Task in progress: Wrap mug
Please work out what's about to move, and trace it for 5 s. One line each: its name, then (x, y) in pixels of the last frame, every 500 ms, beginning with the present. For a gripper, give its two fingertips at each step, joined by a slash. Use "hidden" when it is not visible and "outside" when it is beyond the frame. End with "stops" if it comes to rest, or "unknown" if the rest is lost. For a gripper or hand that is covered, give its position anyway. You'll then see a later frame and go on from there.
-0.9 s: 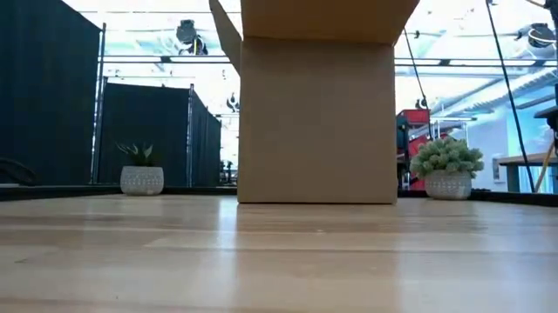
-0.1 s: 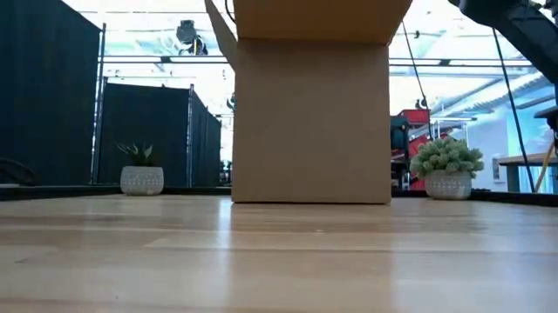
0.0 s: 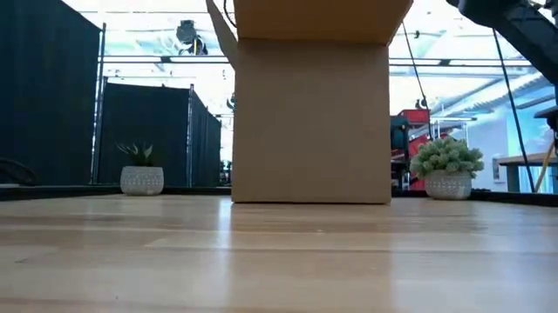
left gripper: outside outside outside outside (115, 38)/(92, 63) (130, 77)/(103, 100) (139, 83)/(103, 101) (133, 68)/(104, 103) (134, 71)/(108, 109) (139, 73)/(110, 110) (140, 74)/(110, 111)
right gripper: outside outside outside outside (411, 24)/(441, 51) (398, 71)/(436, 108) (408, 93)/(448, 128) (420, 79)/(450, 120) (425, 83)/(450, 119) (429, 87)/(458, 120) (435, 77)/(466, 114)

